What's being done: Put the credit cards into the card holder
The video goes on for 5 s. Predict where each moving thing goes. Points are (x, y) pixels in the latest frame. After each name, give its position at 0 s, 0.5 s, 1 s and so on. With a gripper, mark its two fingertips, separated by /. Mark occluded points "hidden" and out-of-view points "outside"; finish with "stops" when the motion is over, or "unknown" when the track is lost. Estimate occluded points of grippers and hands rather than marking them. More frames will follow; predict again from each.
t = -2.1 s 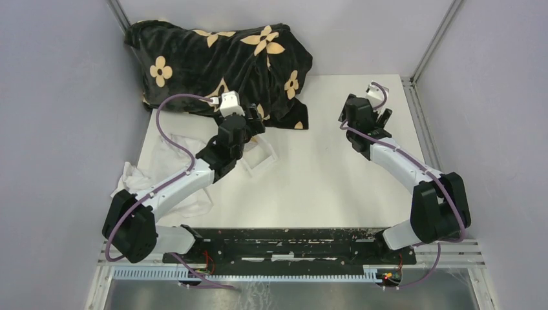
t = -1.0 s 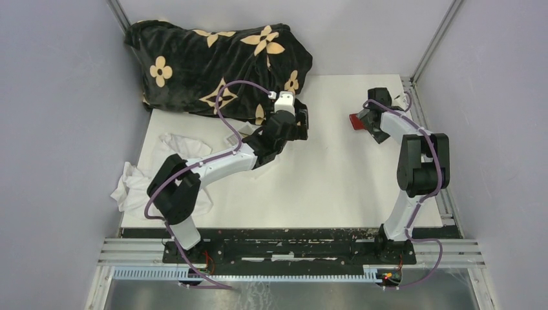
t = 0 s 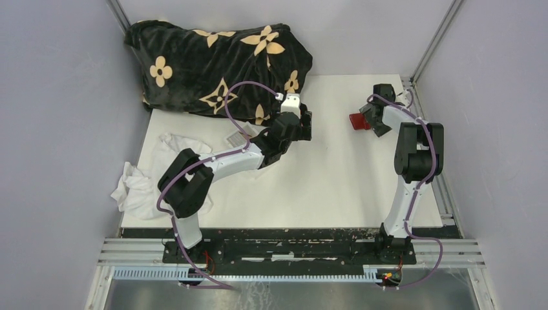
red card holder: (360, 121) (353, 129) (341, 143) (329, 157) (321, 172) (320, 175) (321, 175) (321, 174) (321, 174) (324, 174) (327, 175)
robot's left gripper: (289, 122)/(309, 125) (290, 121)/(310, 124) (285, 127)/(305, 130) (283, 141)/(302, 145) (295, 159)/(312, 164) (296, 171)/(311, 177) (302, 170)/(315, 175) (305, 170)/(315, 172) (306, 170)/(315, 172) stops
robot's right gripper: (367, 116)/(377, 131) (367, 122)/(374, 132) (353, 134)/(361, 141) (332, 156)/(340, 159) (323, 169)/(331, 170) (322, 173)/(330, 173) (323, 172)/(330, 172) (322, 169)/(332, 169) (325, 169)/(330, 169) (329, 170)/(334, 170) (330, 171)/(339, 171)

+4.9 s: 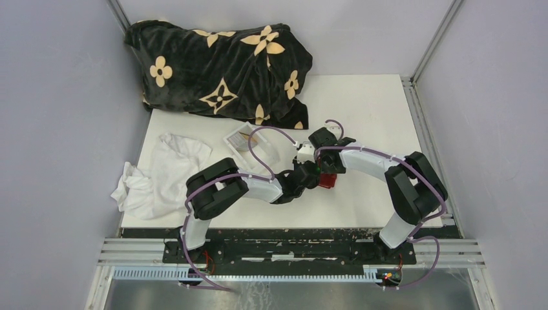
red card holder: (326, 175) (330, 176) (330, 176) (330, 178) (326, 177) (314, 174) (305, 170) (301, 173) stops
robot's left gripper: (309, 171)/(316, 172) (311, 171)/(318, 172) (313, 171)/(319, 172) (316, 173)/(320, 173) (312, 173)/(316, 173) (297, 175)/(302, 176) (280, 174)/(293, 174) (271, 153)/(292, 153) (234, 144)/(256, 137) (209, 153)/(222, 139) (209, 160)/(220, 147)
robot's right gripper: (330, 171)/(338, 171) (333, 171)/(338, 171) (335, 172)/(335, 172) (337, 178)/(337, 178) (343, 177)/(343, 177) (328, 161)/(328, 161) (321, 153)/(325, 153) (314, 132)/(337, 130) (297, 100)/(314, 97) (259, 124)/(272, 116) (243, 135)/(254, 127)

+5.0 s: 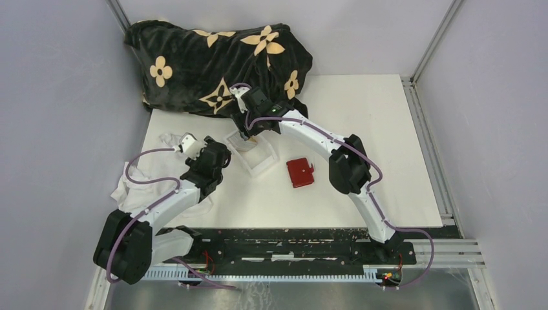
gold credit card: (248, 137) (248, 137) (248, 137) (248, 137) (248, 137) (248, 137) (249, 136) (258, 135) (278, 154) (291, 181) (292, 191)
robot's left gripper: (209, 160)/(220, 147) (213, 162)/(223, 149) (213, 164)/(223, 151) (217, 166)/(226, 154) (218, 164)/(227, 153) (219, 164)/(228, 153) (219, 163)/(228, 152) (212, 157)/(222, 145) (244, 149)/(256, 146) (274, 164)/(287, 172) (288, 176)/(295, 186)
robot's right gripper: (243, 135)/(254, 128) (237, 137)/(247, 130) (238, 137)/(247, 133) (238, 137)/(244, 134) (238, 137)/(243, 135) (239, 136)/(242, 135) (245, 131)/(245, 131) (253, 124)/(253, 124) (279, 146)/(279, 146) (296, 174)/(296, 174) (296, 183)/(296, 183)

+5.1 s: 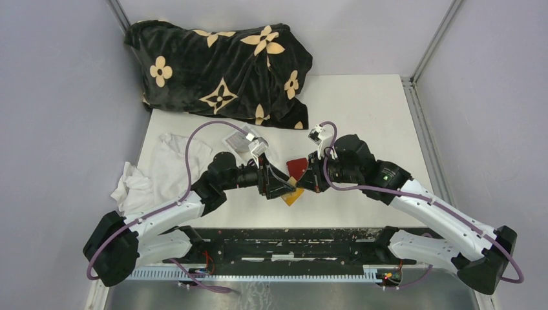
gold credit card: (292, 192) (294, 184) (297, 172) (299, 161) (301, 159) (301, 159) (302, 162) (309, 165) (311, 168) stops
robot's left gripper: (290, 179)/(295, 188) (293, 190)/(293, 190) (296, 180)/(296, 180) (298, 158)/(298, 158) (300, 157)/(300, 157) (300, 155)/(300, 155) (286, 160)/(293, 156) (282, 173)/(289, 171) (281, 176)/(288, 175) stops
robot's right gripper: (296, 184)/(296, 184) (297, 181)/(297, 181) (300, 171)/(307, 169) (306, 167)/(315, 165) (305, 158)/(312, 158) (302, 159)/(303, 159) (305, 162)/(305, 162) (310, 167)/(310, 167) (313, 167)/(313, 167) stops

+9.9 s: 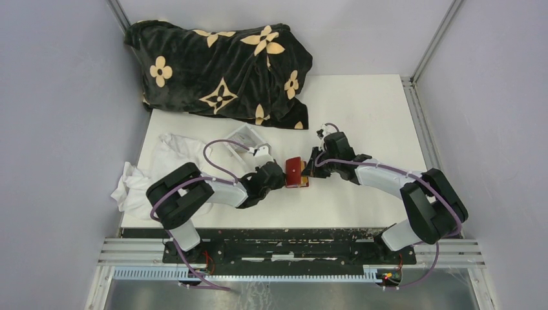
red card holder: (296, 172) (306, 170) (316, 170) (317, 172) (312, 175) stops
robot's left gripper: (284, 176)/(285, 176) (296, 176)/(296, 176) (309, 179)/(310, 179) (312, 179)/(313, 179) (306, 187)/(309, 187) (286, 198)/(290, 198) (292, 184)/(297, 184) (296, 179)/(299, 179) stops
robot's right gripper: (301, 174)/(301, 174) (307, 171)/(307, 171) (312, 168)/(312, 168) (314, 169)/(314, 169) (312, 174)/(312, 174) (310, 176)/(310, 176) (310, 177)/(310, 177) (309, 178)/(309, 178) (307, 179)/(307, 179) (306, 179)/(306, 179) (311, 168)/(311, 168)

